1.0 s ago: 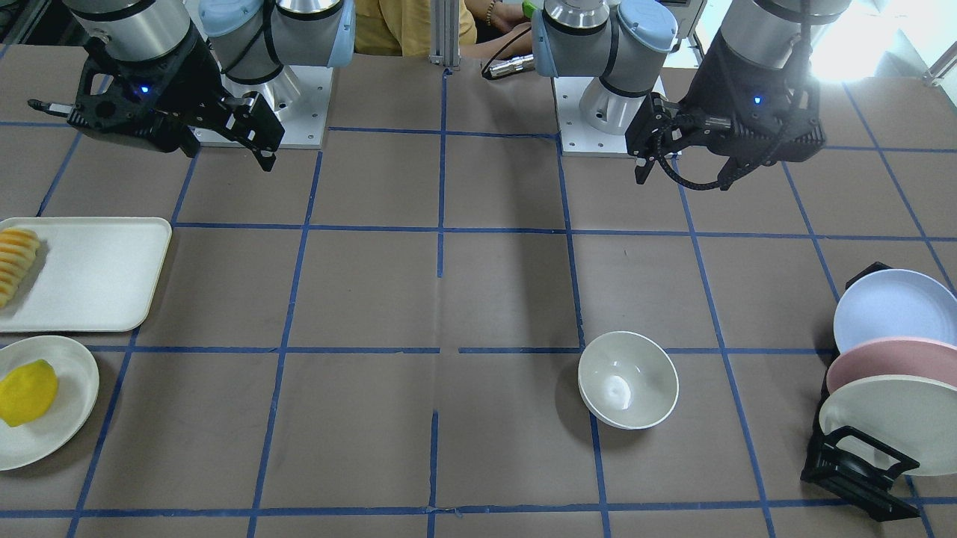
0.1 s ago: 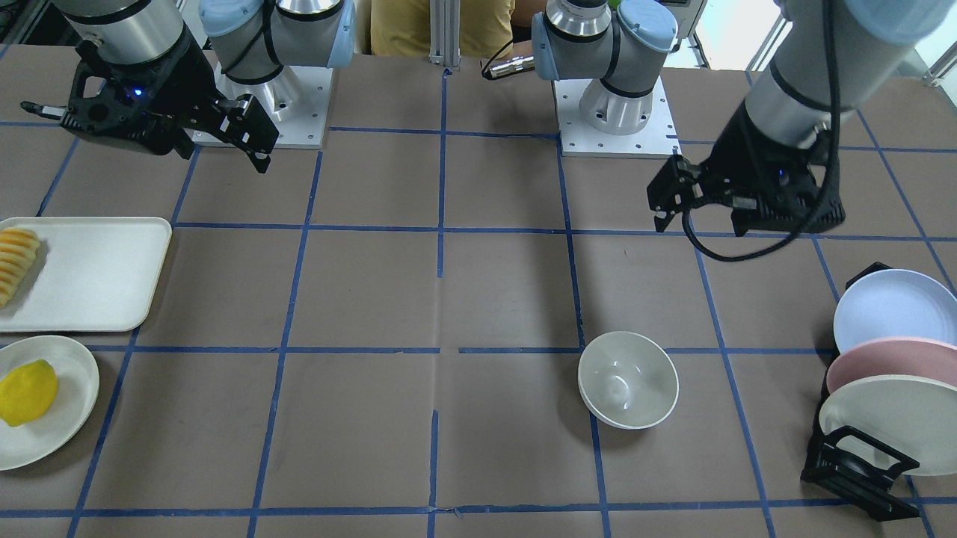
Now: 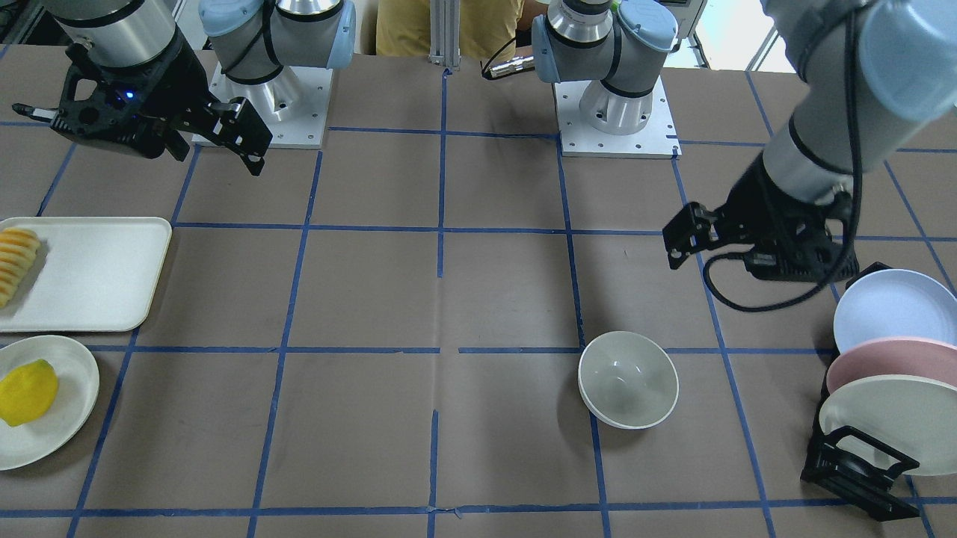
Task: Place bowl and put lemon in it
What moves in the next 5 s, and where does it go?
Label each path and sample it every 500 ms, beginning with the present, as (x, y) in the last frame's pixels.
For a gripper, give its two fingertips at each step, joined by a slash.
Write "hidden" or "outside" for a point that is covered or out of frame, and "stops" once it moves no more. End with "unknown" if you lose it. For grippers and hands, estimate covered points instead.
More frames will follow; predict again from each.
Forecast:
white bowl: (628, 380) (628, 380) (628, 380) (628, 380) (618, 377) (578, 368) (497, 349) (446, 336) stops
yellow lemon: (25, 393) (25, 393) (25, 393) (25, 393) (25, 393) (23, 387) (13, 365) (58, 344) (203, 322) (326, 317) (400, 333)
robot's left gripper: (741, 264)/(673, 262) (730, 356)/(670, 354) (704, 382)/(649, 379) (675, 385)/(654, 383) (656, 383)/(656, 383) (562, 356)/(562, 356) (492, 333)/(492, 333) (487, 338)/(487, 338) (582, 324)/(539, 325) (712, 228)/(645, 224) (697, 173)/(625, 167)
robot's right gripper: (257, 170)/(189, 157) (155, 251)/(89, 240) (79, 346)/(9, 340) (50, 382)/outside (54, 388)/outside (54, 389)/(4, 387) (38, 377)/outside (50, 324)/(6, 319) (211, 292)/(167, 287) (373, 312)/(333, 307) (436, 322)/(399, 320)

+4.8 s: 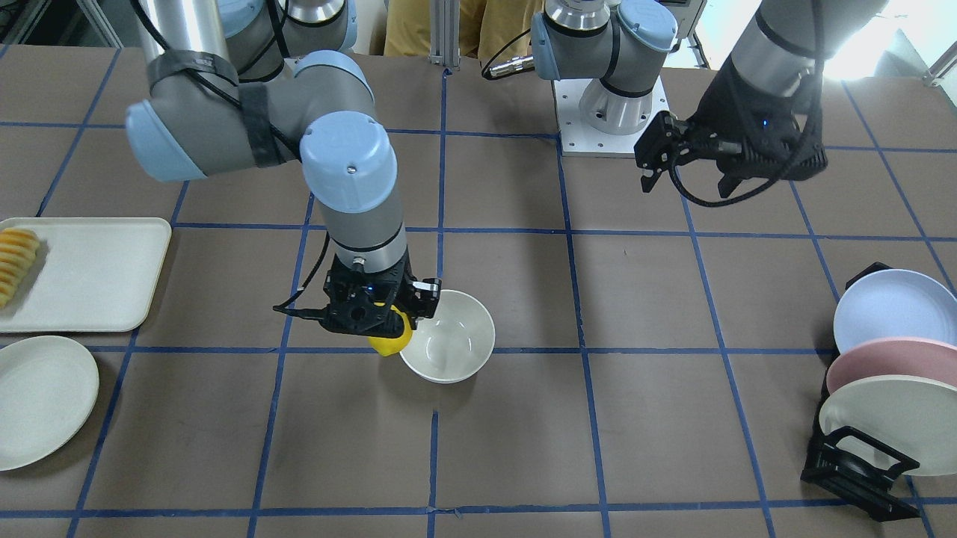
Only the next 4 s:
yellow lemon: (389, 330) (425, 340) (440, 344) stops
robot's left gripper: (707, 179)/(637, 174) (686, 177)/(615, 172) (693, 176)/(621, 172) stops
robot's right gripper: (426, 321)/(388, 318) (453, 330)/(417, 328) (459, 339)/(423, 338) (457, 342)/(423, 341) (457, 342)/(423, 341) (462, 341)/(417, 339) (439, 326)/(379, 321) (322, 262)/(252, 258) (252, 208)/(178, 205)

